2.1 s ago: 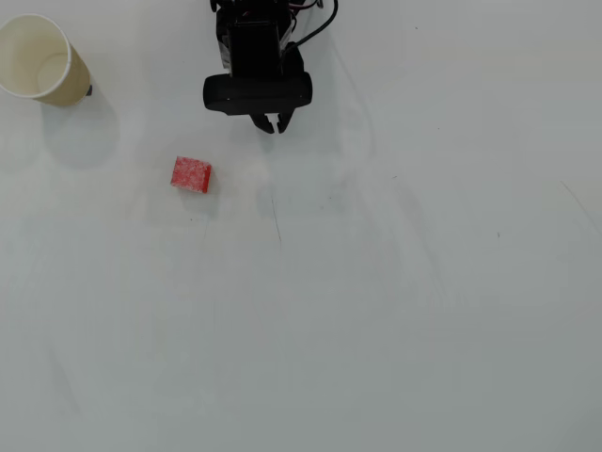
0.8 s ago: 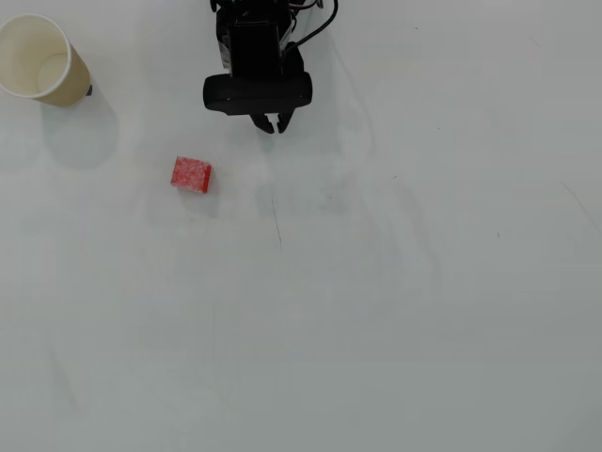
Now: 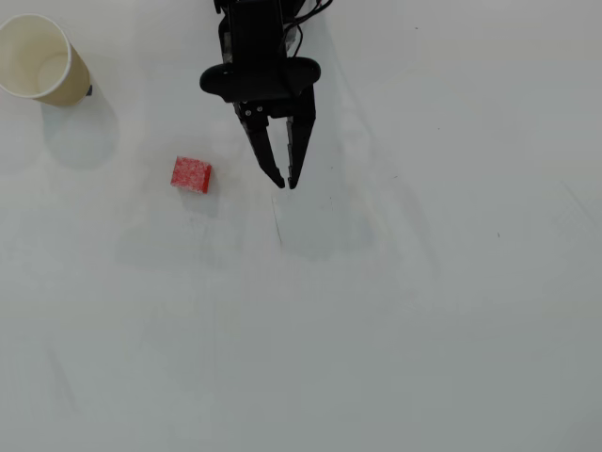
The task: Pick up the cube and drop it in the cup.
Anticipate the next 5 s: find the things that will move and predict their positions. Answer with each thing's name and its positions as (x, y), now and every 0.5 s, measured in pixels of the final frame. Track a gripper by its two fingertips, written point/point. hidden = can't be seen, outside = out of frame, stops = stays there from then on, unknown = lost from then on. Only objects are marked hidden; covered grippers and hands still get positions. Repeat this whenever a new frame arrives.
gripper: (289, 190)/(289, 190) (272, 196)/(272, 196) (213, 192)/(213, 192) (188, 166)/(188, 166) (184, 161)/(184, 161) (194, 151)/(185, 148) (195, 150)/(136, 130) (211, 151)/(151, 136) (228, 152)/(169, 144) (229, 167)/(169, 161) (220, 181)/(162, 167)

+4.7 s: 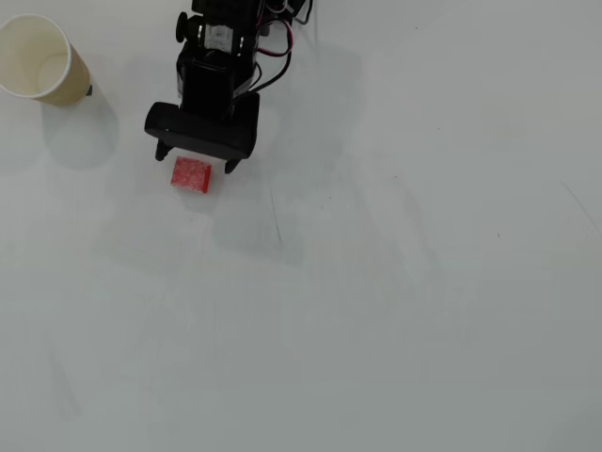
red cube: (191, 175) (191, 175) (191, 175) (191, 175) (195, 178) (187, 179) (170, 179) (110, 165) (43, 105) (15, 58) (22, 46)
gripper: (224, 177)/(164, 168) (215, 182)/(158, 165) (216, 183)/(160, 167) (211, 197)/(155, 180) (210, 195)/(185, 187) (209, 191)/(190, 185) (184, 202)/(164, 194) (112, 194)/(91, 181) (33, 132)/(15, 112) outside (10, 70)/outside

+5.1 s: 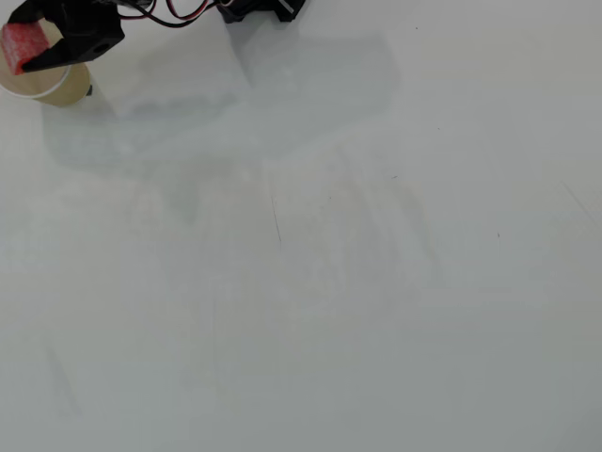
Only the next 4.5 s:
red cube: (25, 47) (37, 49) (42, 49) (44, 67) (45, 73) stops
gripper: (14, 71)/(2, 48) (34, 72)/(23, 51) (34, 72)/(22, 51) (27, 70)/outside (27, 72)/outside (21, 104)/(21, 104) (175, 189)/(175, 189) (279, 146)/(279, 146) (289, 115)/(289, 115) (287, 115)/(287, 115)

